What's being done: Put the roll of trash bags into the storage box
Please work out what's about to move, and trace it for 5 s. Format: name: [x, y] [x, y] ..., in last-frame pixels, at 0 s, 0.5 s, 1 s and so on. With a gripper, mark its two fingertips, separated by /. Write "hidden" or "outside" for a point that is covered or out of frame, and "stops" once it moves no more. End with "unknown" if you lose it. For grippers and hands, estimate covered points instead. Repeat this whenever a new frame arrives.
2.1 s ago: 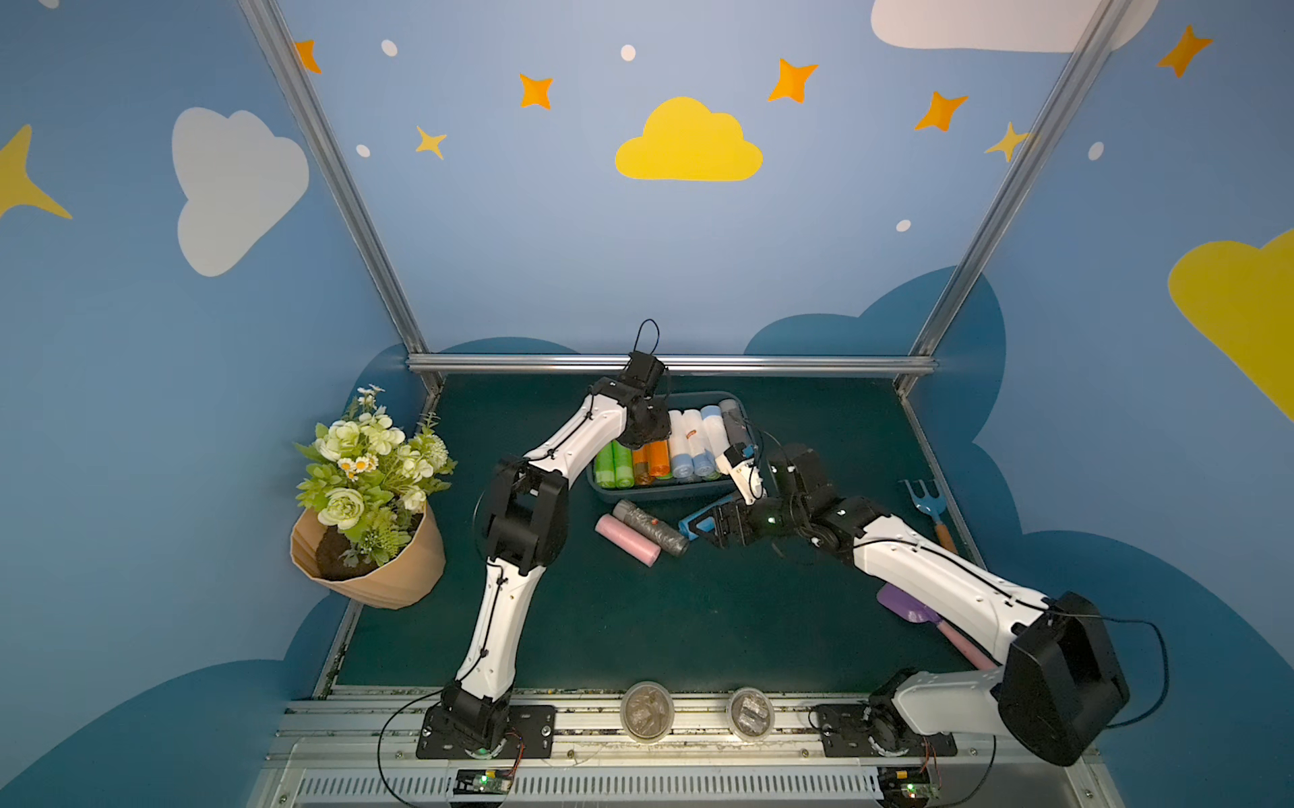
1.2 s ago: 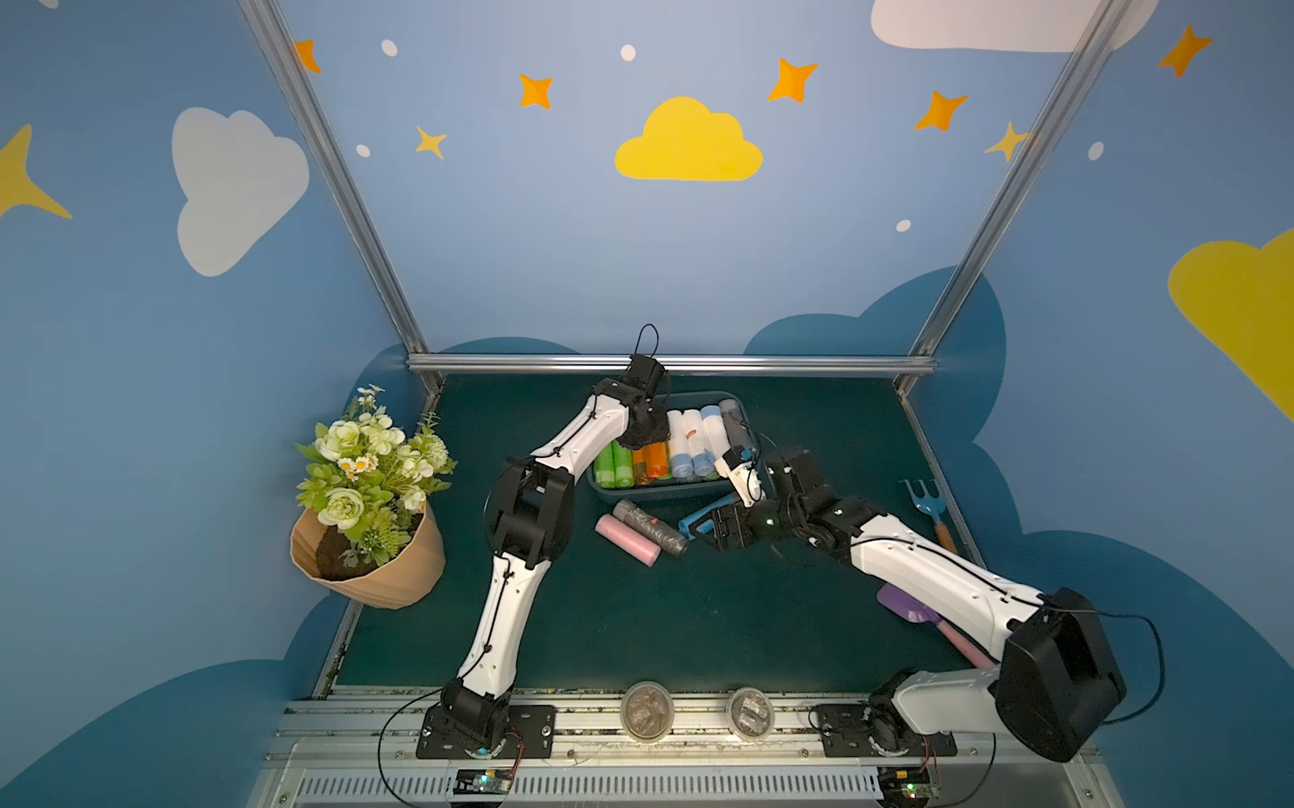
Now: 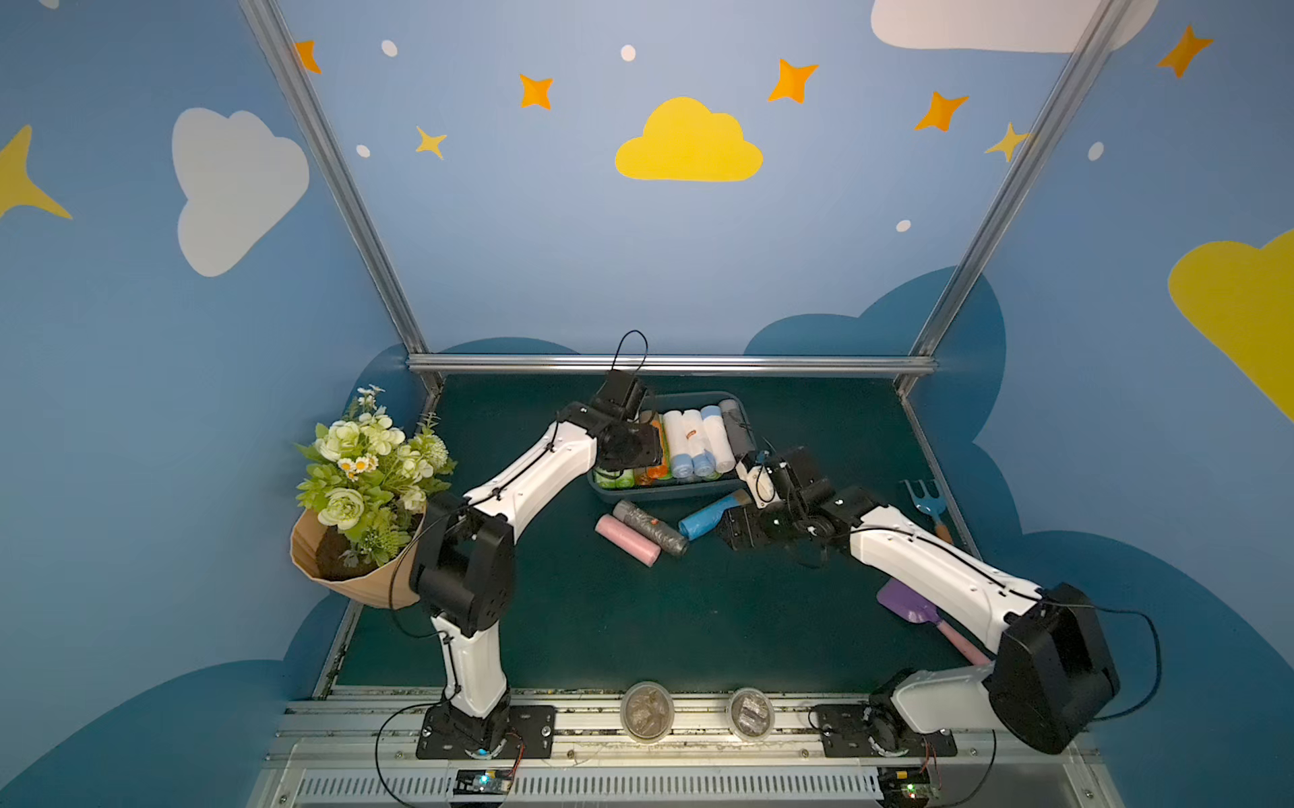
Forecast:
blue trash bag roll: [714, 515] [714, 515] [714, 515] [714, 515] [714, 517] [717, 522] [722, 536] [722, 552] [705, 543] [659, 491] [639, 456]
robot's left gripper: [636, 454]/[663, 453] [590, 550]/[635, 554] [579, 568]/[623, 573] [579, 567]/[622, 570] [579, 566]/[622, 569] [578, 567]/[621, 570] [579, 567]/[622, 570] [578, 566]/[621, 569] [569, 548]/[613, 548] [550, 435]/[592, 424] [558, 436]/[594, 429]
robot's right gripper: [718, 529]/[756, 520] [702, 552]/[729, 523] [726, 561]/[725, 520] [713, 552]/[707, 520] [706, 536]/[699, 507] [709, 534]/[703, 510] [719, 552]/[715, 537] [723, 579]/[722, 567] [694, 549]/[697, 539] [642, 480]/[650, 477] [629, 441]/[637, 441]

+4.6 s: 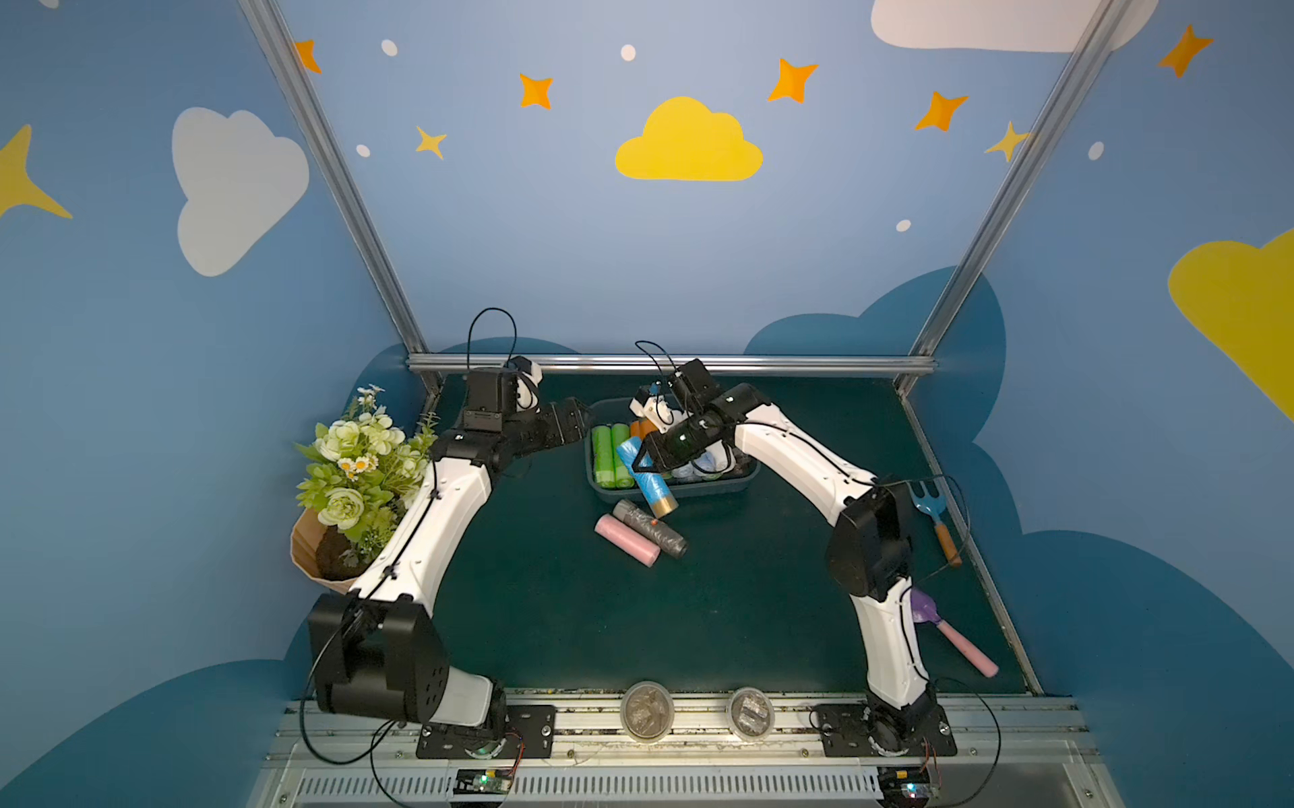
blue trash bag roll: [647, 477] [636, 448] stops
robot's left gripper: [549, 422]/[592, 415] [567, 435]/[602, 429] [577, 439]/[610, 435] [581, 438]/[614, 435] [581, 438]/[613, 435] [581, 438]/[613, 435] [581, 438]/[613, 435] [576, 444]/[611, 441] [573, 444]/[609, 444] [576, 467]/[608, 483] [584, 473]/[614, 495]
robot's right gripper: [634, 469]/[642, 466] [627, 435]/[635, 436] [625, 427]/[633, 430] [629, 431]/[637, 433] [625, 430]/[639, 433] [626, 430]/[639, 432] [634, 429]/[649, 430] [633, 461]/[649, 455] [657, 511]/[674, 498] [657, 542]/[673, 526] [648, 541]/[663, 528]

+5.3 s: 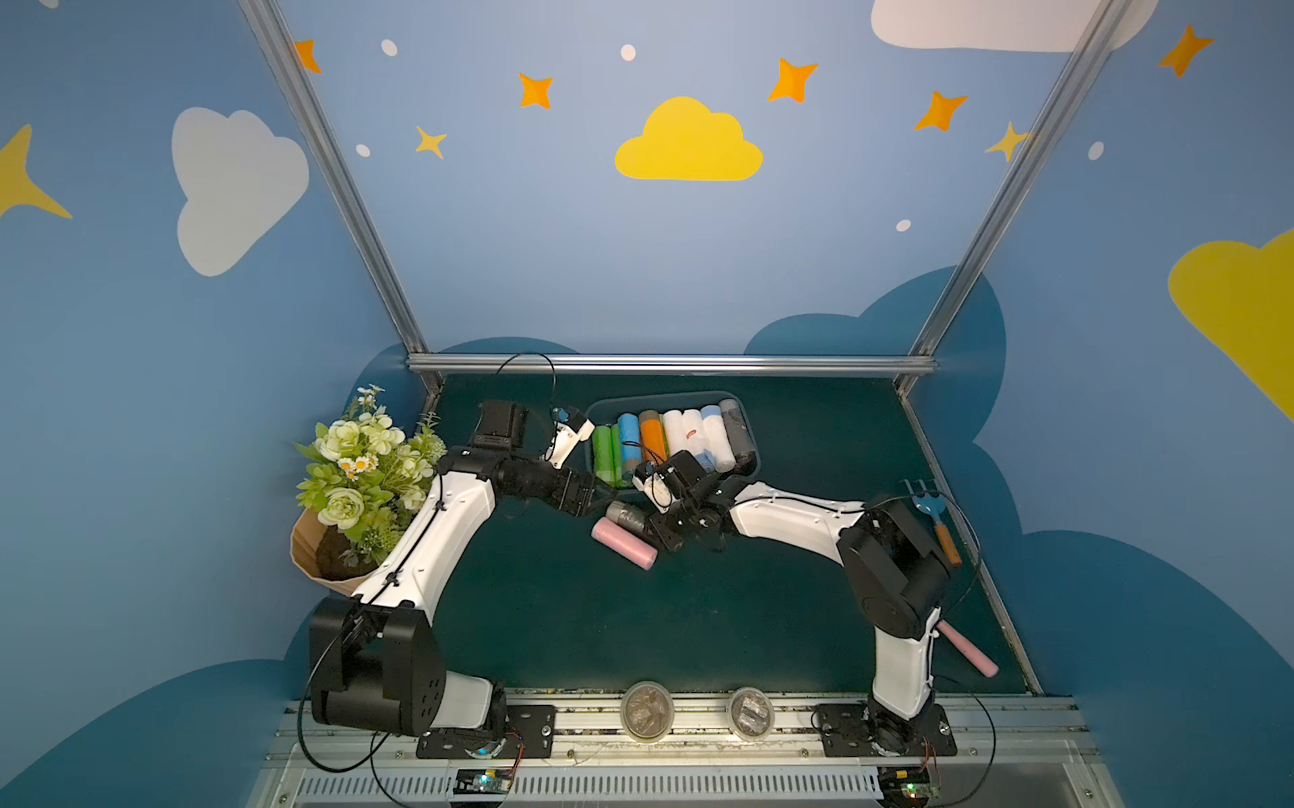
gray trash bag roll: [643, 525] [645, 527] [652, 534] [666, 543] [643, 520] [618, 486] [613, 460] stops
robot's left gripper: [584, 473]/[614, 495] [581, 464]/[612, 487] [571, 451]/[606, 474] [546, 447]/[587, 460] [526, 441]/[570, 447] [514, 435]/[560, 437] stops
robot's right gripper: [645, 534]/[660, 522] [647, 533]/[655, 526] [656, 544]/[663, 538] [679, 556]/[685, 551] [649, 526]/[655, 521] [619, 496]/[625, 493] [612, 455]/[619, 455] [615, 448]/[622, 449] stops

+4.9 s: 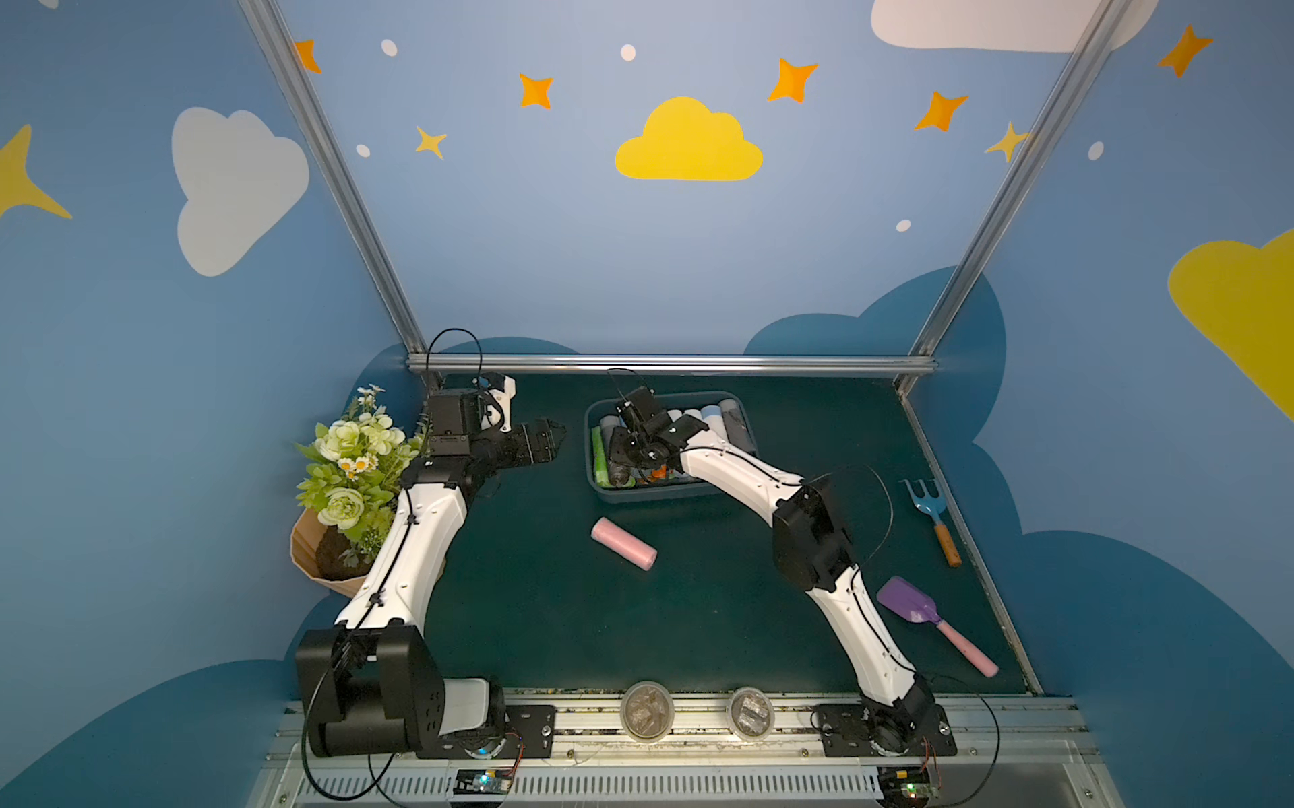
pink trash bag roll: [625, 543] [625, 543] [625, 543] [625, 543] [625, 543] [625, 543] [623, 543] [607, 548] [581, 503] [580, 456] [592, 446]
robot's left gripper: [521, 432]/[564, 431] [519, 431]/[563, 430] [543, 456]/[584, 447] [580, 535]/[613, 512] [600, 547]/[626, 522] [610, 551]/[633, 527] [611, 554]/[631, 534] [606, 553]/[617, 540] [565, 514]/[578, 504] [572, 441]/[586, 438] [586, 434]/[600, 432]
robot's right gripper: [613, 448]/[626, 451] [634, 443]/[645, 445] [642, 453]/[653, 451] [680, 537]/[699, 517] [695, 609]/[712, 570] [683, 656]/[696, 606] [649, 641]/[667, 593] [638, 616]/[660, 572] [663, 588]/[691, 552] [669, 583]/[697, 548] [678, 583]/[707, 551]

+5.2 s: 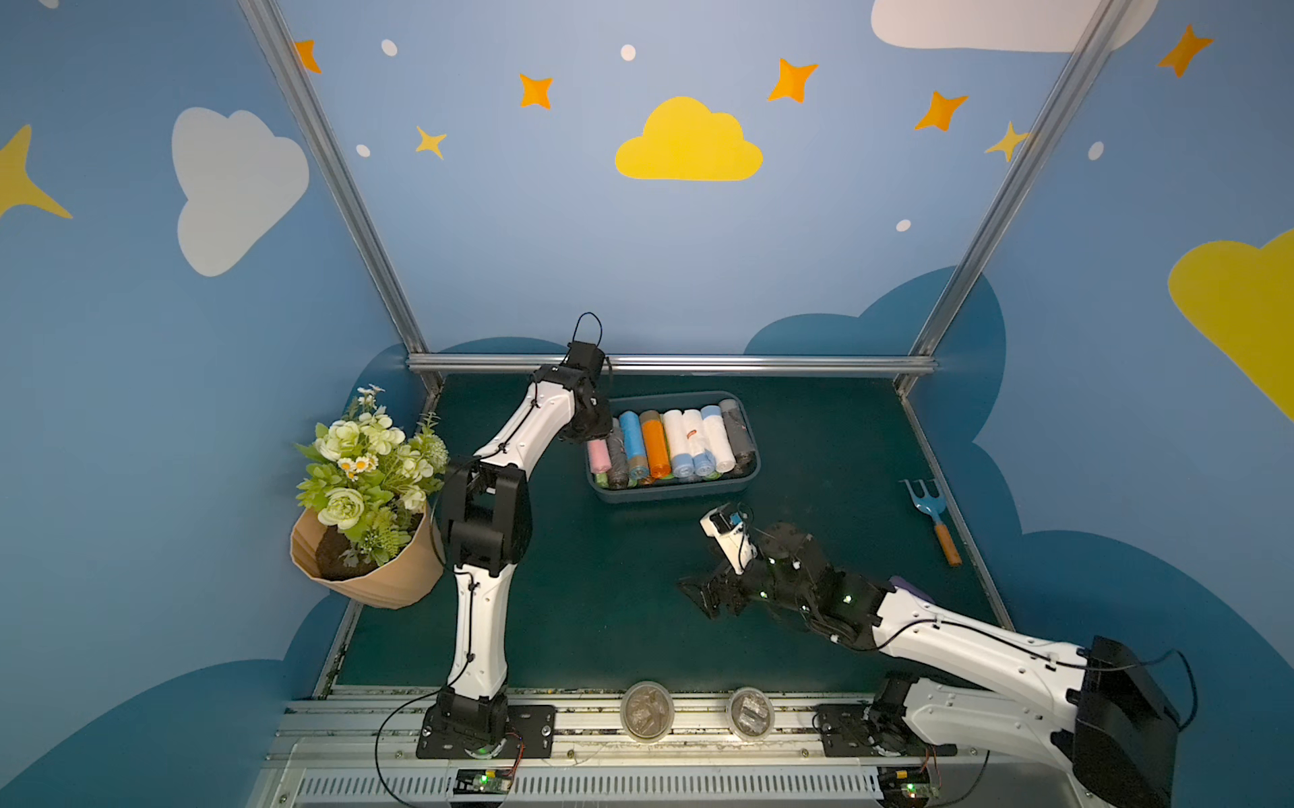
robot's left gripper: [589, 435]/[604, 433] [585, 439]/[607, 438] [586, 430]/[600, 430] [586, 437]/[595, 436] [590, 440]/[599, 439] [590, 440]/[600, 439] [558, 456]/[582, 452] [490, 524]/[543, 512] [466, 533]/[517, 520] [482, 511]/[530, 503] [484, 494]/[532, 486]
robot's right gripper: [679, 583]/[709, 550] [680, 581]/[710, 550] [678, 585]/[708, 555] [679, 584]/[709, 554] [678, 585]/[708, 555] [684, 576]/[715, 548] [744, 517]/[783, 506] [834, 516]/[875, 532] [825, 521]/[871, 524] [814, 501]/[859, 498] [816, 487]/[860, 485]

